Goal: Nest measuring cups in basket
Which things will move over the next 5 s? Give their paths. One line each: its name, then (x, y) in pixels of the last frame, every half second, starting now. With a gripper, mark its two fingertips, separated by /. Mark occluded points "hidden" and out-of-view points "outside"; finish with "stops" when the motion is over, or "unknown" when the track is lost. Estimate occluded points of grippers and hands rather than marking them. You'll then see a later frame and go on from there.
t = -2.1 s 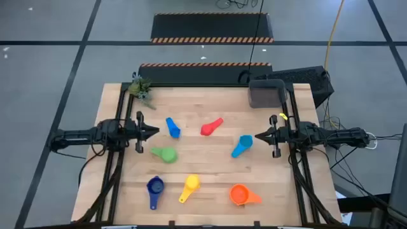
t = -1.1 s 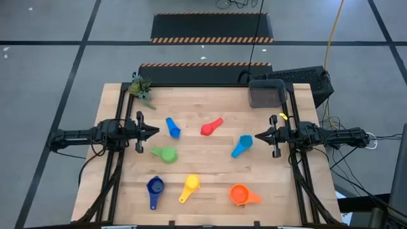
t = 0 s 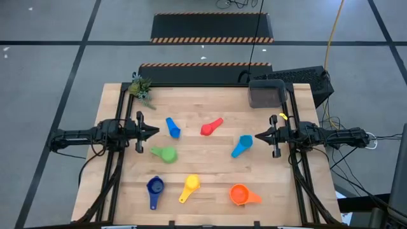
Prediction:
robot's left gripper: (160, 130)/(160, 131) (160, 130)/(160, 131) (160, 130)/(160, 131) (160, 130)/(160, 131) (160, 130)/(160, 131) (160, 130)/(160, 131) (158, 127)/(158, 129) (157, 130)/(156, 132) (160, 138)/(158, 143) (165, 173)/(161, 180) (158, 189)/(152, 197)
robot's right gripper: (254, 138)/(254, 138) (254, 138)/(254, 138) (255, 137)/(255, 137) (260, 130)/(260, 130) (251, 125)/(251, 125) (244, 126)/(244, 126) (238, 135)/(238, 135) (227, 150)/(227, 150) stops

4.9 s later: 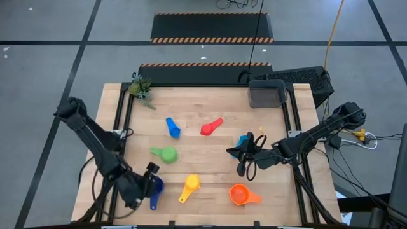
green measuring cup: (165, 155) (165, 155) (165, 155) (165, 155) (165, 155) (165, 155) (166, 154) (167, 154) (166, 146) (165, 135) (167, 136)
small blue measuring cup: (173, 128) (173, 128) (173, 128) (173, 128) (173, 128) (173, 128) (173, 128) (173, 128) (175, 124) (180, 114) (185, 108)
robot's left gripper: (159, 188)/(155, 195) (152, 190)/(145, 200) (147, 178)/(142, 188) (151, 151)/(149, 158) (154, 147)/(151, 156) (153, 143)/(150, 152) (154, 143)/(151, 152) (153, 145)/(151, 150) (153, 144)/(151, 149) (153, 146)/(153, 147) (154, 146)/(154, 146)

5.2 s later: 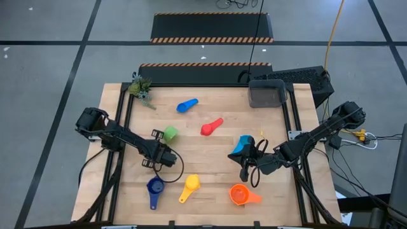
green measuring cup: (168, 136) (174, 140) (183, 142) (195, 142) (202, 145) (203, 146) (204, 146) (210, 148) (220, 159) (223, 168) (229, 174)
robot's left gripper: (154, 146)/(154, 146) (158, 148)/(158, 148) (169, 151)/(169, 151) (190, 156)/(190, 156) (196, 157)/(196, 157) (198, 158)/(198, 158) (199, 157)/(199, 161) (193, 155)/(192, 165) (194, 148)/(194, 160) (199, 153)/(197, 167) (214, 162)/(210, 173)
robot's right gripper: (228, 155)/(228, 155) (228, 155)/(228, 155) (219, 154)/(219, 154) (208, 149)/(210, 146) (209, 146)/(215, 137) (209, 141)/(211, 138) (210, 139)/(210, 139) (216, 139)/(216, 139) (224, 149)/(224, 149) (222, 160)/(222, 160) (225, 159)/(225, 159)

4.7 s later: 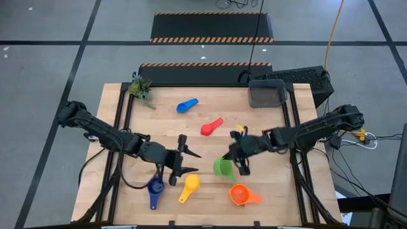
green measuring cup: (224, 169) (232, 177) (235, 186) (234, 186) (234, 185) (234, 185) (234, 184) (234, 182) (232, 180) (219, 163) (209, 148)
robot's left gripper: (202, 158)/(199, 170) (219, 166)/(213, 175) (224, 170)/(221, 176) (227, 176)/(224, 181) (229, 175)/(226, 180) (228, 177)/(226, 179) (227, 176)/(227, 177) (227, 174)/(227, 174) (226, 173)/(226, 173) (210, 156)/(210, 156) (195, 142)/(195, 142)
robot's right gripper: (223, 158)/(223, 158) (227, 168)/(227, 168) (227, 176)/(227, 176) (226, 176)/(226, 176) (227, 176)/(227, 176) (227, 175)/(227, 175) (226, 173)/(226, 173) (226, 171)/(223, 167) (230, 146)/(229, 138) (238, 148)/(239, 140) (237, 155)/(239, 147)

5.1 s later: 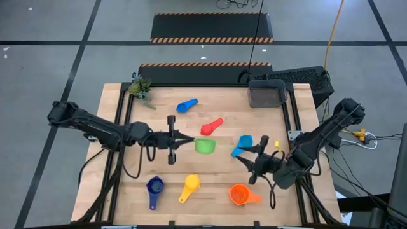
green measuring cup: (207, 146) (206, 149) (205, 152) (204, 153) (209, 154) (225, 163) (236, 181) (235, 196) (233, 211) (237, 204) (240, 205)
robot's left gripper: (195, 139)/(195, 139) (189, 143)/(189, 143) (189, 147)/(189, 147) (190, 147)/(190, 147) (190, 145)/(190, 150) (190, 134)/(191, 147) (189, 139)/(189, 150) (184, 153)/(184, 161) (184, 160)/(185, 168) (189, 158)/(190, 166) (191, 151)/(193, 159)
robot's right gripper: (236, 155)/(238, 147) (229, 157)/(232, 149) (222, 156)/(225, 148) (223, 152)/(223, 151) (225, 149)/(225, 149) (246, 158)/(246, 158) (261, 183)/(261, 183) (260, 202)/(260, 202) (251, 208)/(251, 208) (253, 205)/(253, 205) (258, 206)/(258, 206)

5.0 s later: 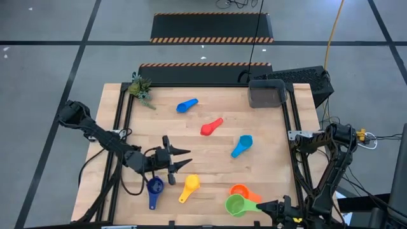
green measuring cup: (240, 205) (247, 200) (247, 195) (242, 192) (244, 195) (243, 194) (240, 190) (237, 186) (236, 185) (235, 183) (234, 181)
orange measuring cup: (244, 195) (244, 195) (244, 195) (244, 195) (244, 195) (244, 195) (242, 193) (240, 190) (239, 188) (237, 186) (236, 184)
robot's right gripper: (258, 206)/(258, 206) (271, 205)/(271, 205) (265, 185)/(265, 185) (254, 185)/(254, 185) (259, 192)/(259, 192) (258, 192)/(258, 192) (251, 187)/(251, 187) (247, 183)/(247, 183) (249, 184)/(249, 184) (250, 182)/(249, 182) (247, 177)/(247, 177)

